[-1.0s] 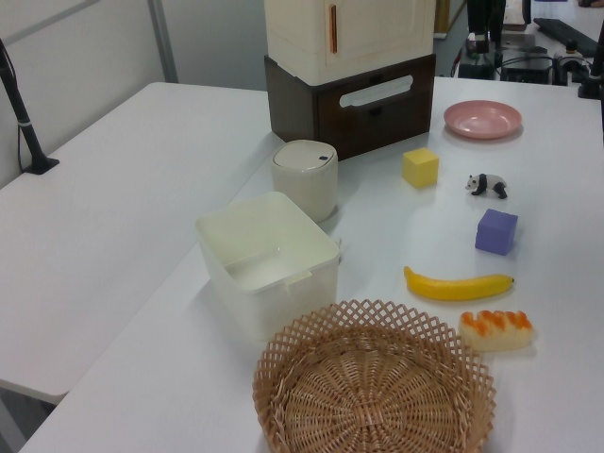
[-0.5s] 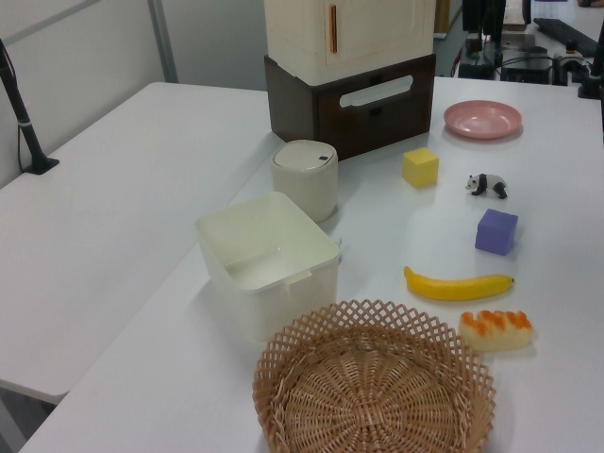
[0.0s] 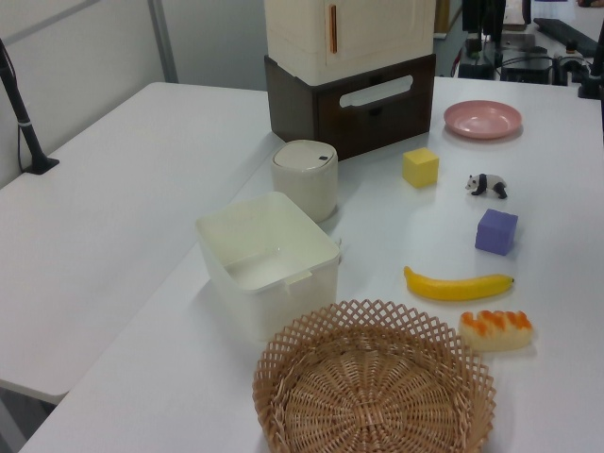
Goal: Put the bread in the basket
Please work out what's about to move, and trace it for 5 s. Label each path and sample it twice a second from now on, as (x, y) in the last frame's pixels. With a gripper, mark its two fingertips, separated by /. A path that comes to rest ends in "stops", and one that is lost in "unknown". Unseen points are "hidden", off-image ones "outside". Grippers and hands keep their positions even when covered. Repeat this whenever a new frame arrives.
gripper: (491, 37)/(477, 53) (487, 41)/(474, 56) (485, 45)/(473, 59) (467, 76)/(459, 92) (457, 122)/(460, 142) (487, 197)/(508, 221) (499, 265)/(524, 295) (494, 274)/(518, 305) (491, 286)/(514, 318) (493, 295)/(517, 329) (497, 286)/(521, 319)

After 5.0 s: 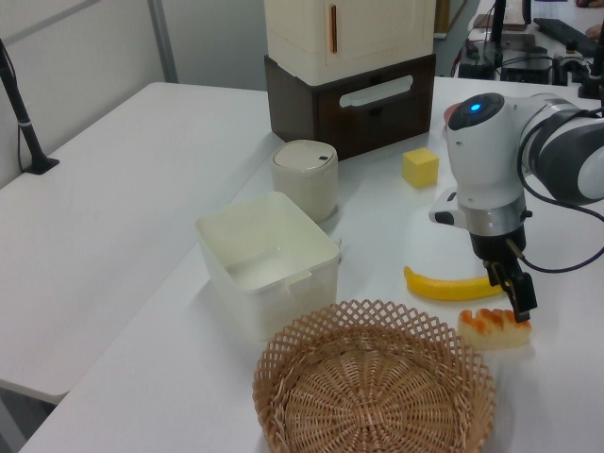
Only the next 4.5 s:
toy bread with orange topping: (494, 328) (495, 329) (498, 331) (506, 309) (496, 248) (465, 212) (433, 255) (400, 343) (388, 360) (385, 358)
gripper: (498, 286)/(521, 320) (500, 307)/(524, 342) (501, 325)/(513, 344) (512, 315)/(515, 319) (510, 244)/(513, 248) (475, 203)/(477, 208) (438, 246)/(439, 256) (408, 316)/(407, 335) (403, 305)/(395, 350) (419, 147)/(407, 175)

